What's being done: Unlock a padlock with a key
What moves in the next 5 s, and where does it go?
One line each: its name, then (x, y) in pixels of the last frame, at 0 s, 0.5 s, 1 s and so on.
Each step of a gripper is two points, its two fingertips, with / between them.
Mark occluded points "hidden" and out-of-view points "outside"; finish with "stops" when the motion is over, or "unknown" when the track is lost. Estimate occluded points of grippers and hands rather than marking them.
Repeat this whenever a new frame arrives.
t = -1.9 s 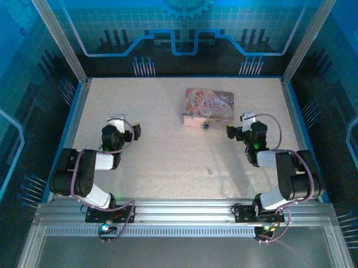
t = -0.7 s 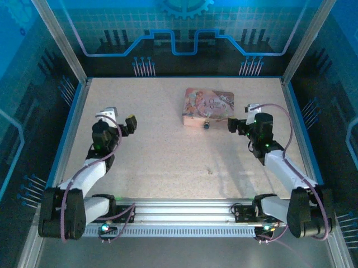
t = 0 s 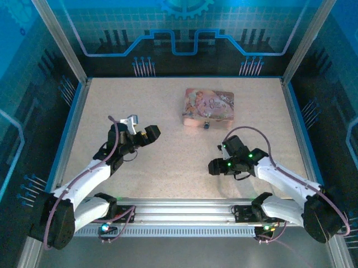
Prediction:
small metal key: hidden hidden hidden hidden hidden hidden (196, 142) (196, 143) hidden hidden (200, 170)
robot's left gripper: (144, 132)/(158, 127) (148, 133)/(161, 128) (149, 132)/(162, 127) (149, 132)/(162, 127) (148, 131)/(162, 126) (155, 127)/(165, 124) (179, 128)/(183, 130) (189, 136)/(193, 139) (179, 130)/(185, 135) (168, 126)/(175, 130) (168, 126)/(176, 131)
robot's right gripper: (212, 168)/(223, 168) (209, 172)/(217, 172) (209, 171)/(214, 171) (210, 172)/(213, 172) (211, 171)/(212, 171) (207, 155)/(207, 155) (200, 142)/(200, 142) (198, 140)/(198, 140) (201, 160)/(201, 160) (203, 171)/(203, 171) (199, 164)/(206, 161)

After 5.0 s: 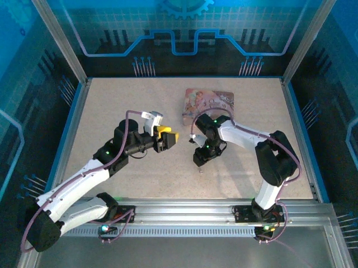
small metal key: (200, 170) hidden hidden hidden hidden hidden hidden hidden hidden hidden (192, 140)
robot's right gripper: (199, 164)/(206, 161) (200, 171)/(206, 170) (200, 172)/(205, 171) (202, 173)/(206, 172) (203, 172)/(205, 172) (203, 166)/(203, 166) (204, 164)/(206, 164) (202, 162)/(208, 161) (201, 160)/(206, 160) (203, 159)/(203, 159) (197, 145)/(197, 145)

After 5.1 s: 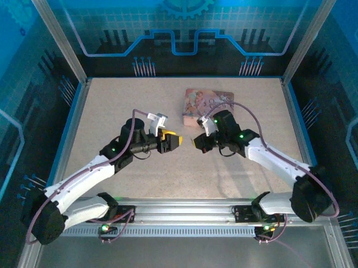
small metal key: (192, 140) (188, 136) (186, 137) (185, 136) (184, 135) (183, 135) (183, 135) (194, 137) (205, 139) stops
robot's left gripper: (174, 131)/(181, 135) (180, 128)/(187, 132) (182, 128)/(186, 130) (184, 128)/(184, 128) (183, 126)/(183, 126) (183, 126)/(183, 126) (183, 126)/(183, 126) (169, 111)/(178, 112) (167, 107)/(184, 104) (173, 114)/(189, 110) (171, 120)/(186, 115)
robot's right gripper: (195, 140)/(195, 140) (190, 135)/(190, 135) (187, 136)/(187, 136) (186, 135)/(186, 135) (186, 136)/(188, 133) (185, 135)/(186, 134) (185, 135)/(185, 135) (196, 136)/(196, 136) (211, 142)/(211, 142) stops

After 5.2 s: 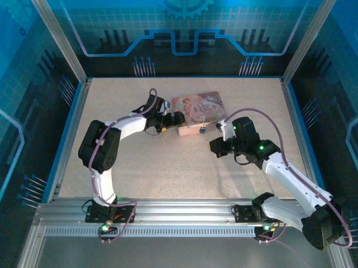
small metal key: (207, 141) (206, 141) (204, 140) (191, 126) (190, 124) (189, 121) (188, 119) (189, 122) stops
small blue padlock: (202, 130) (189, 137) (177, 130) (178, 130) (178, 131) (178, 132) (178, 133) (179, 136) hidden hidden hidden
pink illustrated tin box: (199, 113) (186, 120) (180, 113) (180, 113) (180, 114) (181, 115) (181, 116) (185, 119) stops
robot's left gripper: (167, 125)/(182, 120) (151, 134)/(167, 128) (142, 122)/(157, 117) (140, 128)/(156, 124) (159, 138)/(175, 137) (159, 137)/(174, 136) (160, 134)/(174, 133) (165, 133)/(179, 135) (169, 133)/(181, 135) (171, 135)/(181, 137) (174, 133)/(182, 135)
robot's right gripper: (211, 143)/(211, 143) (209, 143)/(209, 143) (207, 143)/(207, 143) (194, 128)/(194, 128) (189, 114)/(189, 114) (189, 116)/(189, 116) (190, 121)/(191, 121) (191, 125)/(191, 125) stops

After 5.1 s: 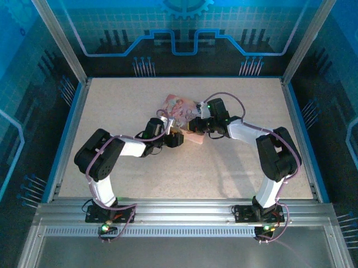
small metal key: (187, 122) (187, 122) (187, 122) (192, 132) (193, 147) (193, 149) (190, 150) (189, 146) (187, 145) (186, 143) (186, 142)
robot's left gripper: (175, 133)/(183, 135) (177, 134)/(184, 136) (178, 135)/(183, 136) (178, 135)/(182, 136) (180, 136)/(184, 136) stops
robot's right gripper: (189, 126)/(189, 126) (189, 126)/(189, 126) (189, 126)/(189, 126) (191, 129)/(191, 129) (195, 148)/(195, 148) (195, 150)/(195, 150) (192, 150)/(192, 150) (191, 147)/(191, 147) (190, 145)/(190, 145) (189, 145)/(189, 145) (188, 141)/(188, 141)

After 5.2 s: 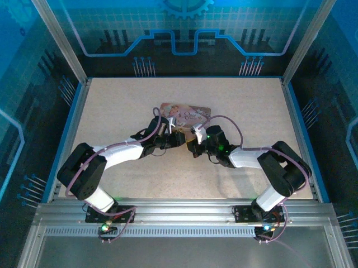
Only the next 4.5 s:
robot's left gripper: (181, 137)/(184, 137) (184, 141)/(188, 140) (180, 141)/(188, 139) (174, 145)/(182, 141) (174, 145)/(180, 140) (178, 143)/(182, 139) (174, 145)/(178, 140) (175, 146)/(179, 141) (177, 145)/(180, 140) (179, 144)/(182, 139)
robot's right gripper: (188, 141)/(188, 141) (191, 145)/(191, 145) (191, 149)/(191, 149) (188, 149)/(188, 149) stops

